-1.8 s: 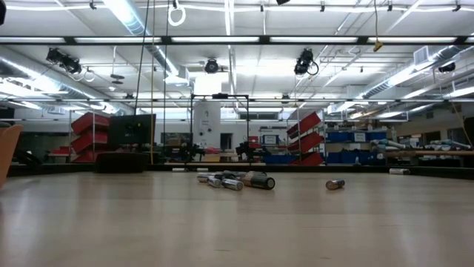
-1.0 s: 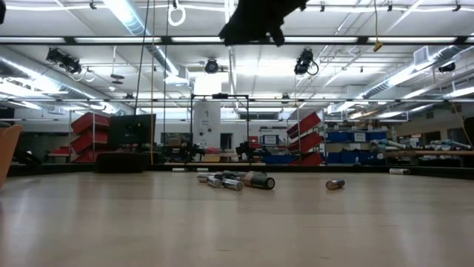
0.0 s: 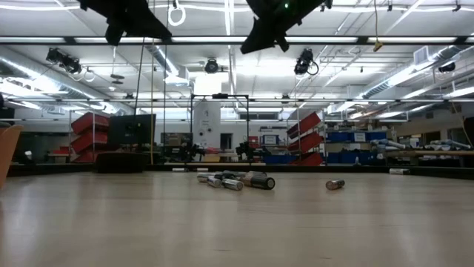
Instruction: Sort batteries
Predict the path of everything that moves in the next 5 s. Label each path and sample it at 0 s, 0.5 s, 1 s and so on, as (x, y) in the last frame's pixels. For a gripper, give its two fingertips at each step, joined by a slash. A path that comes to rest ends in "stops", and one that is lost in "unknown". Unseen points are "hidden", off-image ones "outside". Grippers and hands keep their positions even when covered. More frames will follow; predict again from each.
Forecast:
robot's left gripper: (170, 37)/(170, 37) (167, 33)/(167, 33) (169, 66)/(169, 66) (161, 67)/(161, 67) (153, 52)/(153, 52) (155, 54)/(155, 54) (163, 60)/(163, 60) (169, 65)/(169, 65) (181, 112)/(181, 112) (182, 145)/(182, 145) (183, 156)/(183, 156)
robot's right gripper: (241, 53)/(242, 53) (218, 80)/(219, 80) (190, 103)/(190, 103) (184, 127)/(185, 127) (182, 124)/(182, 124) (201, 144)/(202, 144) (202, 151)/(202, 151) (201, 132)/(201, 133) (236, 87)/(236, 87) (256, 74)/(257, 75) (255, 60)/(255, 61)

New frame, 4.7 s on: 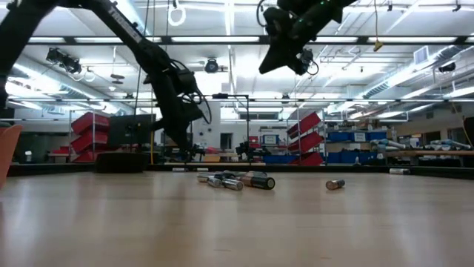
robot's left gripper: (184, 149)/(184, 149) (182, 160)/(182, 160) (199, 154)/(199, 154) (195, 163)/(195, 163) (192, 164)/(192, 164) (193, 163)/(193, 163) (204, 159)/(204, 159) (200, 161)/(200, 161) (230, 136)/(230, 136) (228, 156)/(228, 156) (199, 172)/(199, 172)
robot's right gripper: (259, 70)/(259, 71) (254, 59)/(254, 59) (251, 55)/(251, 56) (250, 53)/(250, 54) (249, 53)/(250, 54) (249, 52)/(249, 52) (248, 51)/(248, 52) (248, 51)/(248, 52) (248, 51)/(248, 51) (247, 49)/(247, 50) (245, 47)/(245, 47)

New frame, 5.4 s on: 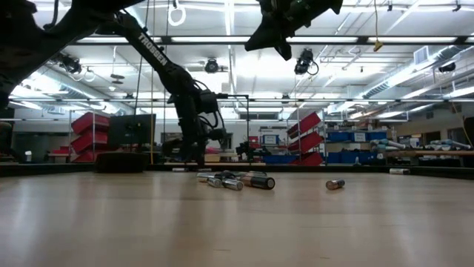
silver and black battery: (180, 170) (180, 170) (180, 170) (180, 170) (180, 170) (180, 170) (180, 170) (180, 170) (180, 170) (178, 170) (167, 171)
robot's left gripper: (201, 167)/(201, 167) (202, 168)/(202, 168) (204, 168)/(204, 168) (209, 143)/(209, 143) (180, 141)/(180, 141) (193, 144)/(193, 144) (188, 149)/(188, 149) (185, 163)/(185, 163) (180, 166)/(180, 166) (185, 172)/(185, 172) (183, 172)/(183, 172)

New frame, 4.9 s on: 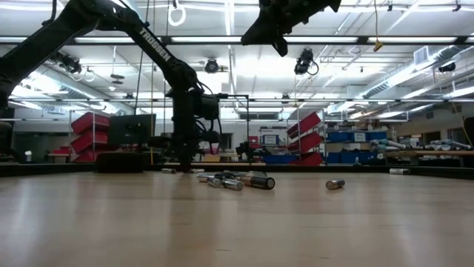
silver and black battery: (169, 171) (159, 171) (149, 172) (144, 172) (141, 172) (144, 172) stops
silver and black battery: (196, 171) (198, 171) (200, 171) (200, 171) (213, 171) (232, 171) (251, 171) (270, 171) (286, 171) (303, 171) (323, 171)
robot's left gripper: (186, 172)/(186, 172) (196, 166)/(196, 166) (198, 165)/(198, 165) (194, 170)/(194, 170) (212, 169)/(212, 169) (211, 164)/(211, 164) (241, 141)/(241, 141) (209, 50)/(209, 50) (170, 15)/(170, 15) (155, 5)/(155, 5) (156, 8)/(156, 8)
robot's right gripper: (241, 41)/(241, 41) (239, 39)/(240, 39) (239, 39)/(240, 39) (239, 39)/(240, 39) (239, 39)/(240, 39) (241, 42)/(241, 42) (287, 89)/(287, 89) (267, 73)/(268, 73) (283, 127)/(283, 127) (298, 160)/(303, 160) (309, 169)/(318, 168)

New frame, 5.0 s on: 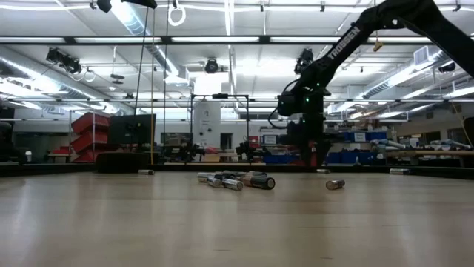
silver and black battery: (323, 171) (329, 171) (355, 171) (404, 172) (419, 174) (419, 174) (419, 174) (419, 174) (411, 173) (404, 173) (404, 173)
robot's right gripper: (309, 169)/(318, 168) (317, 177)/(326, 176) (330, 156)/(339, 153) (370, 151)/(376, 144) (401, 151)/(410, 145) (414, 162)/(415, 162) (415, 161)/(415, 161) (428, 168)/(429, 168) (424, 177)/(424, 177) (412, 166)/(412, 166) (398, 166)/(399, 166)

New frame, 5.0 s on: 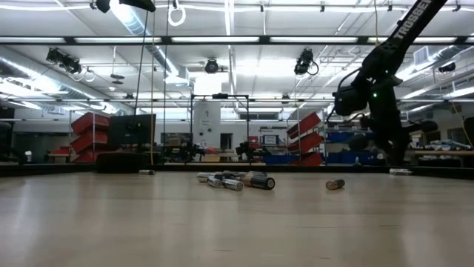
robot's left gripper: (154, 11)/(154, 11) (155, 9)/(155, 9) outside stops
robot's right gripper: (397, 166)/(399, 166) (393, 165)/(397, 164) (391, 165)/(395, 164) (404, 175)/(408, 175) (397, 167)/(401, 166) (404, 162)/(405, 161) (403, 162)/(403, 162) (404, 163)/(404, 163) (403, 166)/(403, 166) (406, 166)/(406, 166) (406, 169)/(406, 169)

